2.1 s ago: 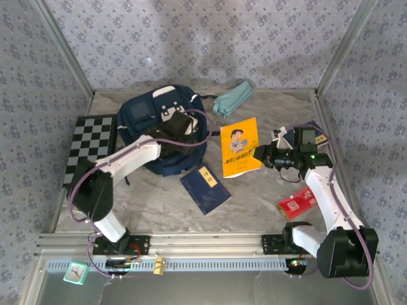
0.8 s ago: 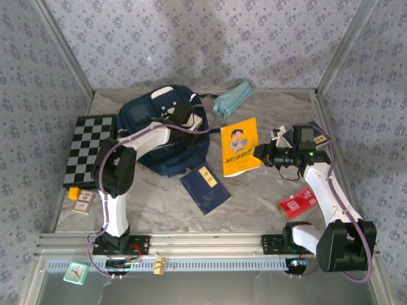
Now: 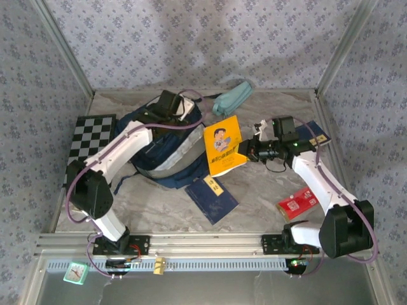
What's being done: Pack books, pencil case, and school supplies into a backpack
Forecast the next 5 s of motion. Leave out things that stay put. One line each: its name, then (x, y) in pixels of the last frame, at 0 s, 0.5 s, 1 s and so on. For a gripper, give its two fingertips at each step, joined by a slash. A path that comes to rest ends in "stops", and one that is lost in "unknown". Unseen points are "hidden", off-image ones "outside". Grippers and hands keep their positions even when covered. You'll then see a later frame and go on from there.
yellow book: (225, 146) (207, 144) (189, 142) (172, 140) (171, 140) (170, 140) (170, 140) (170, 140) (165, 136) hidden hidden
left gripper: (181, 129)/(179, 132) (180, 125)/(177, 127) (178, 121)/(175, 123) (176, 116)/(174, 119) (176, 116)/(173, 119) (175, 116)/(173, 119) (174, 116)/(172, 118) (174, 116)/(172, 118) (174, 116)/(172, 118) (181, 127)/(178, 131) (199, 163)/(197, 170)
right gripper: (233, 148)/(235, 151) (216, 145)/(218, 148) (198, 143)/(200, 146) (181, 140)/(182, 143) (182, 146)/(184, 152) (183, 149)/(185, 157) (182, 149)/(184, 157) (181, 159)/(183, 166) (183, 145)/(185, 152) (199, 147)/(201, 155) (223, 170)/(224, 179)

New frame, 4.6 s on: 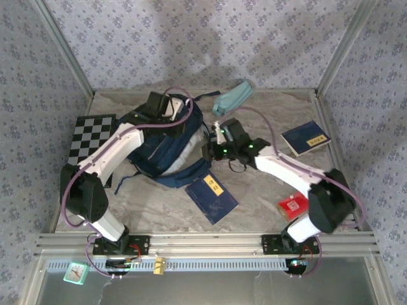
navy book with yellow label: (212, 198) (212, 198) (212, 198) (211, 198) (211, 198) (211, 198) (218, 189) (228, 172) (223, 151) (219, 145) (219, 145)
left gripper: (182, 130)/(179, 134) (202, 171)/(200, 177) (202, 193)/(199, 199) (203, 196)/(201, 201) (204, 198)/(201, 202) (204, 199)/(201, 203) (205, 190)/(204, 195) (208, 175)/(209, 182) (211, 158)/(210, 165) (215, 154)/(212, 160) (215, 153)/(214, 156)
right gripper: (202, 149)/(205, 157) (226, 175)/(227, 183) (219, 182)/(224, 189) (216, 185)/(224, 192) (215, 188)/(224, 194) (216, 189)/(223, 195) (224, 183)/(228, 187) (233, 169)/(235, 172) (231, 149)/(233, 151) (230, 146)/(232, 148) (230, 148)/(237, 158)

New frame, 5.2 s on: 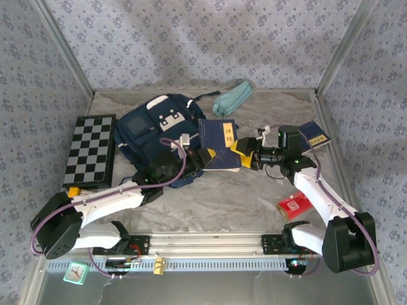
navy backpack: (165, 139) (165, 139) (165, 139) (165, 139) (165, 139) (165, 141) (165, 142) (166, 149) stops
navy book with yellow label: (220, 145) (220, 143) (226, 146) (237, 153) (240, 158) (238, 159) (236, 161) (195, 158) (180, 152) (178, 151) (174, 148)
left gripper: (216, 153)/(214, 156) (215, 152)/(214, 155) (210, 150)/(209, 156) (205, 153)/(203, 161) (208, 155)/(203, 162) (204, 150)/(200, 155) (200, 145)/(197, 147) (195, 134)/(193, 137) (193, 135)/(190, 138) stops
right gripper: (230, 147)/(241, 162) (230, 149)/(235, 156) (235, 153)/(237, 156) (246, 160)/(247, 163) (248, 164)/(250, 167) (246, 165)/(248, 168) (244, 166)/(246, 169) (203, 160)/(205, 163) (189, 154)/(191, 160) (185, 163)/(188, 170) (182, 160)/(184, 168)

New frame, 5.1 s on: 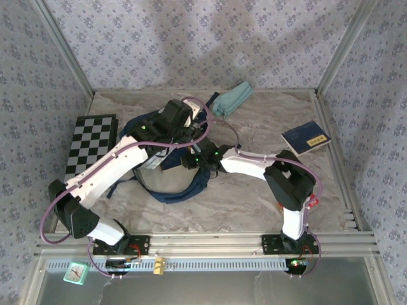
navy book with yellow label: (306, 138) (306, 138) (306, 138) (306, 138) (300, 136) (279, 135) (266, 160) (265, 166) stops
left gripper: (190, 135)/(188, 138) (195, 152)/(190, 157) (218, 162)/(214, 171) (225, 162)/(221, 170) (229, 162)/(226, 170) (228, 162)/(224, 171) (227, 159)/(225, 168) (250, 164)/(248, 170) (259, 167)/(257, 171) stops
right gripper: (181, 159)/(184, 166) (223, 151)/(225, 159) (279, 137)/(282, 142) (290, 133)/(296, 144) (292, 133)/(302, 146) (273, 136)/(288, 149) (262, 168)/(279, 177) (264, 168)/(280, 179) (264, 165)/(279, 177) (264, 160)/(277, 171) (266, 159)/(272, 166)

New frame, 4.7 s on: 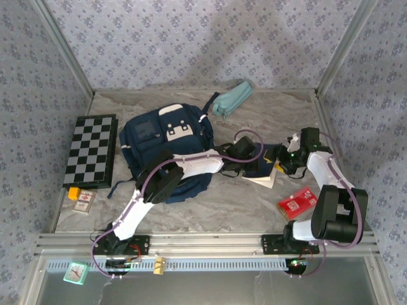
navy book with yellow label: (262, 165) (261, 162) (258, 152) (237, 144) (210, 139) (201, 137) (206, 134) (209, 132) (209, 135) (223, 139) (237, 143)
left gripper: (258, 166)/(256, 170) (254, 162)/(253, 167) (243, 153)/(241, 160) (218, 149)/(216, 157) (196, 149)/(194, 156) (195, 146)/(194, 150) (199, 144)/(198, 148) (201, 143)/(200, 147) (200, 146)/(197, 152) (203, 154)/(199, 161) (206, 162)/(201, 169)
right gripper: (265, 158)/(275, 166) (266, 158)/(271, 164) (264, 154)/(266, 158) (245, 149)/(247, 152) (221, 145)/(223, 148) (213, 145)/(216, 148) (212, 140)/(221, 150) (211, 138)/(223, 151) (216, 146)/(218, 148) (229, 149)/(231, 151) (243, 152)/(244, 155)

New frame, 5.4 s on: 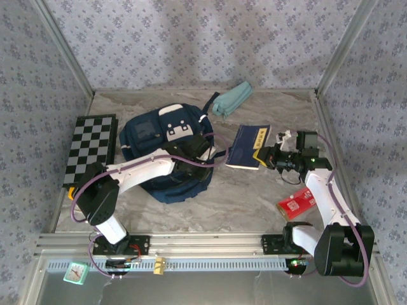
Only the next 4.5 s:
navy book with yellow label: (248, 147) (233, 151) (218, 156) (203, 161) (180, 154) (180, 153) (178, 151) (175, 148) hidden hidden
left gripper: (208, 169)/(203, 175) (205, 161)/(201, 166) (202, 152)/(198, 156) (198, 144)/(196, 147) (190, 141)/(188, 144) (187, 140)/(184, 142) (187, 141)/(185, 143) (189, 147)/(185, 151) (164, 150)/(161, 157) (141, 154)/(139, 162)
right gripper: (253, 155)/(255, 158) (239, 159)/(241, 162) (224, 163)/(226, 166) (210, 167)/(212, 170) (187, 157)/(189, 159) (195, 156)/(198, 165) (193, 165)/(195, 174) (203, 161)/(204, 169) (198, 168)/(199, 176) (196, 173)/(197, 181)

